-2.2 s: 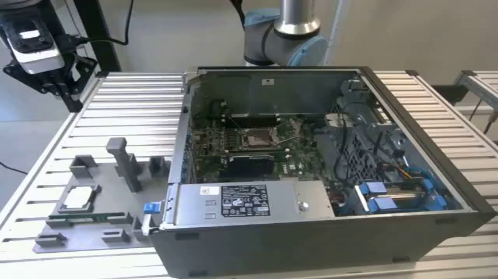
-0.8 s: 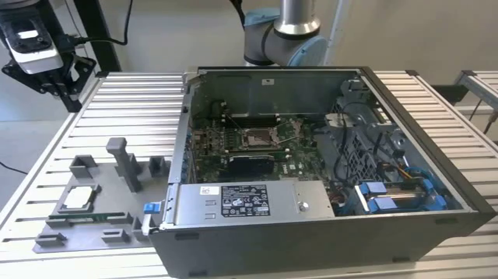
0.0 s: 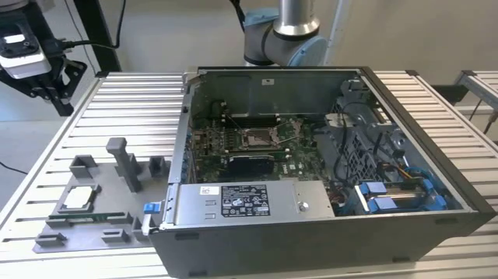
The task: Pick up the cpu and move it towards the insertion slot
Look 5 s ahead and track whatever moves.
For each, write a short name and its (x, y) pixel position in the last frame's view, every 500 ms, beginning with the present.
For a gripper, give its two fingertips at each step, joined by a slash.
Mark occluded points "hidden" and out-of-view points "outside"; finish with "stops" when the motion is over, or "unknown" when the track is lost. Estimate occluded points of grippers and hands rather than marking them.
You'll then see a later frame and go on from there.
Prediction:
gripper: (67, 108)/(67, 108) (63, 114)/(63, 114) (60, 118)/(60, 118) (55, 122)/(55, 122) (51, 127)/(51, 127) (51, 127)/(51, 127) (51, 127)/(51, 127) (51, 127)/(51, 127) (51, 128)/(51, 128) (75, 122)/(17, 122) (75, 122)/(17, 122)

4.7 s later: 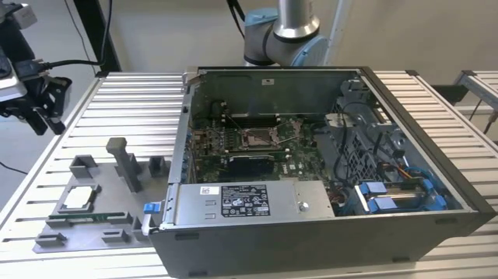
gripper: (75, 122)/(17, 122) (75, 122)/(17, 122) (75, 122)/(17, 122) (76, 123)/(18, 123) (76, 127)/(19, 127) (76, 131)/(20, 131) (78, 135)/(23, 136) (80, 139)/(25, 139) (81, 142)/(28, 143) (83, 146)/(30, 147) (83, 150)/(30, 151)

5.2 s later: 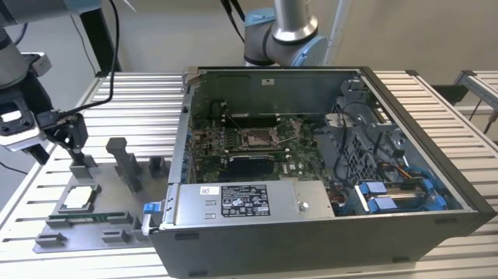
gripper: (83, 152)/(31, 153) (83, 158)/(32, 159) (85, 162)/(33, 163) (86, 165)/(36, 167) (88, 169)/(37, 170) (89, 172)/(39, 174) (90, 176)/(41, 178) (91, 180)/(43, 182) (92, 183)/(45, 185) (93, 185)/(45, 187) (93, 188)/(46, 190)

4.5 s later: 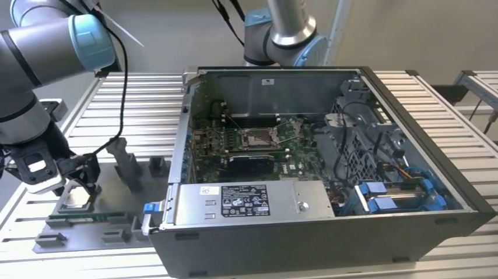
gripper: (93, 185)/(45, 187) (93, 188)/(46, 190) (93, 189)/(46, 192) (94, 190)/(47, 193) (94, 190)/(47, 193) (95, 190)/(48, 193) (95, 190)/(48, 193) (95, 190)/(48, 193) (75, 195)/(75, 195) (75, 195)/(75, 195) (73, 191)/(73, 191)

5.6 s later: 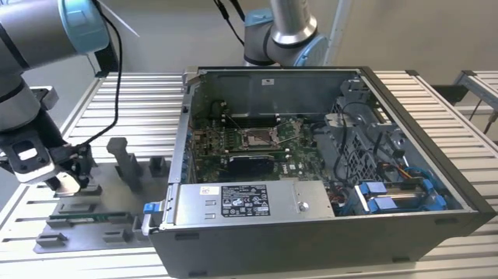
silver square CPU: (68, 184) (62, 177) (56, 170) (49, 162) (42, 155) (36, 147) (26, 135) (20, 126) (13, 118) (20, 118) (26, 117)
gripper: (67, 184)/(67, 184) (63, 176)/(63, 176) (57, 169)/(57, 169) (52, 161)/(52, 161) (46, 152)/(46, 152) (40, 143)/(40, 143) (33, 133)/(33, 133) (26, 122)/(26, 122) (21, 115)/(21, 115) stops

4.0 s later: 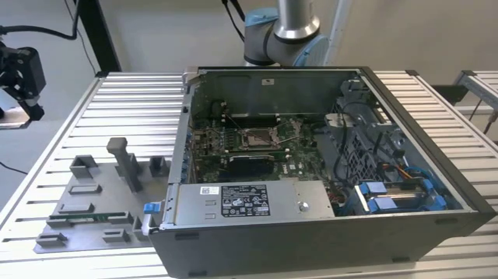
silver square CPU: (13, 118) (20, 118) (26, 117) (32, 117) (41, 117) (57, 116) (71, 116) (83, 115) (89, 115) (95, 115) (102, 115)
gripper: (21, 115)/(21, 115) (21, 115)/(21, 115) (25, 115)/(25, 115) (34, 115)/(34, 115) (49, 115)/(49, 115) (66, 115)/(66, 115) (79, 115)/(79, 115) (92, 115)/(92, 115) (103, 115)/(103, 115) (103, 115)/(103, 115) (109, 115)/(109, 115)

